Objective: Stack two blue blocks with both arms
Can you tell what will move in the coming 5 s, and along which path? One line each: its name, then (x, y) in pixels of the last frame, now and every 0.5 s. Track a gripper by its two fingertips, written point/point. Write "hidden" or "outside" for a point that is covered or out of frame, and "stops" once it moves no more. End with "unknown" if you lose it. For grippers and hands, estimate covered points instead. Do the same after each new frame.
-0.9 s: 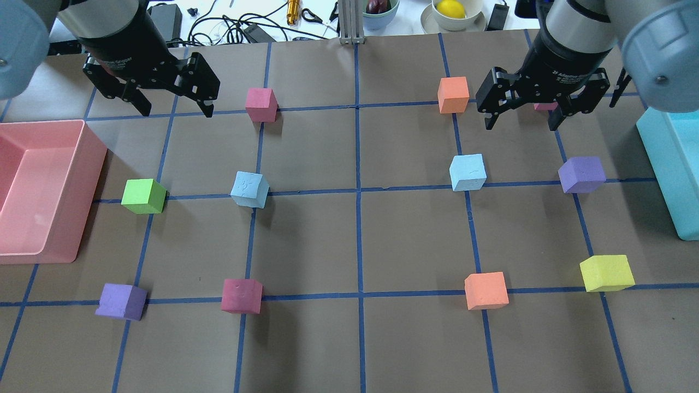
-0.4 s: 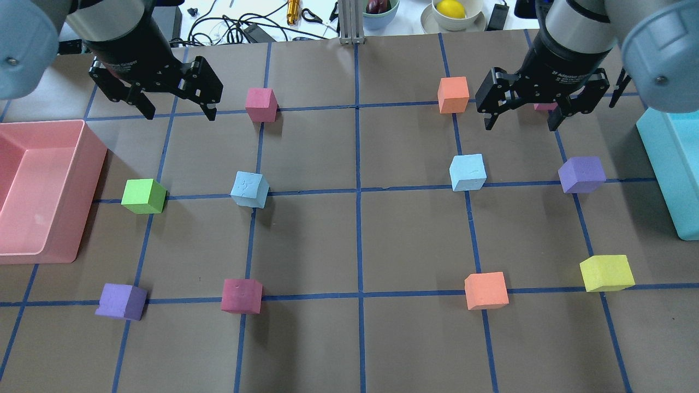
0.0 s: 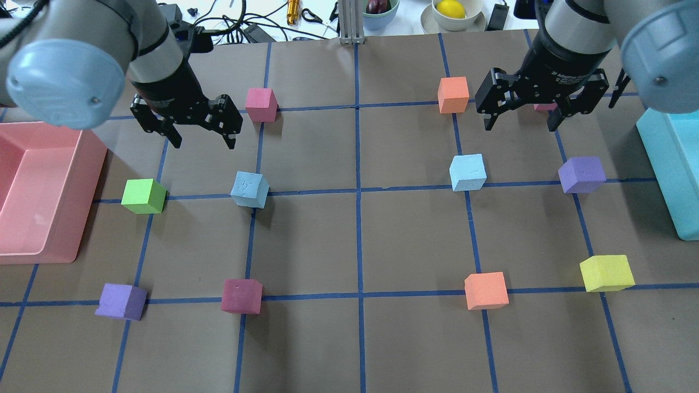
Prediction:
light blue block: (250, 190) (250, 190) (250, 190) (250, 190) (250, 190) (250, 190) (250, 190) (248, 181) (244, 167) (243, 151) (248, 132)
light blue block: (467, 172) (467, 172) (467, 172) (467, 172) (467, 172) (449, 152) (429, 130) (405, 126) (379, 132) (360, 137) (360, 137)
robot's left gripper: (181, 144)/(231, 144) (209, 175)/(251, 176) (219, 183)/(259, 183) (224, 187)/(263, 188) (229, 192)/(266, 192) (232, 189)/(268, 190) (241, 189)/(262, 190) (238, 183)/(259, 184) (234, 170)/(255, 171) (232, 150)/(253, 151) (239, 126)/(260, 127)
robot's right gripper: (489, 125)/(547, 126) (486, 131)/(542, 132) (465, 139)/(510, 140) (453, 150)/(492, 151) (450, 174)/(486, 174) (455, 165)/(478, 165) (427, 127)/(450, 127) (376, 122)/(399, 123) (354, 132)/(376, 134) (349, 136)/(375, 138) (345, 129)/(381, 131)

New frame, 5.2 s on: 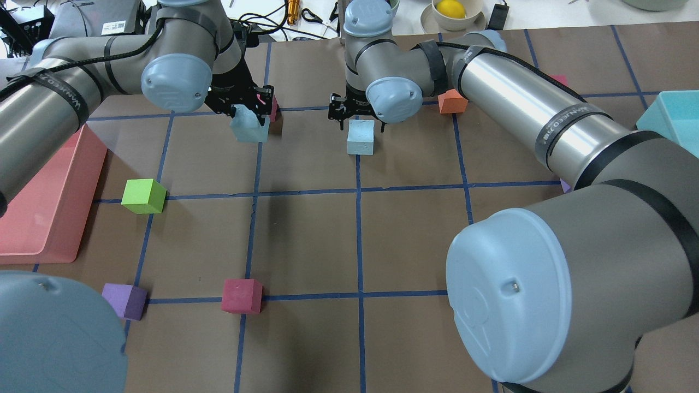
light blue block: (250, 123) (292, 117) (327, 113) (359, 117) stops
robot's left gripper: (247, 120)/(268, 120) (285, 115)/(306, 114) (331, 110)/(352, 107) (348, 117)/(368, 115) (349, 121)/(369, 119) (346, 124)/(372, 121) (339, 120)/(372, 117) (305, 104)/(347, 101) (226, 90)/(271, 91) (183, 111)/(232, 113) (166, 118)/(220, 120)
robot's right gripper: (353, 115)/(390, 118) (412, 90)/(455, 96) (450, 108)/(500, 115) (457, 120)/(509, 127) (463, 136)/(517, 138) (470, 138)/(525, 139) (483, 135)/(540, 137) (485, 133)/(543, 136) (486, 134)/(544, 137) (486, 139)/(545, 143) (487, 140)/(546, 143)

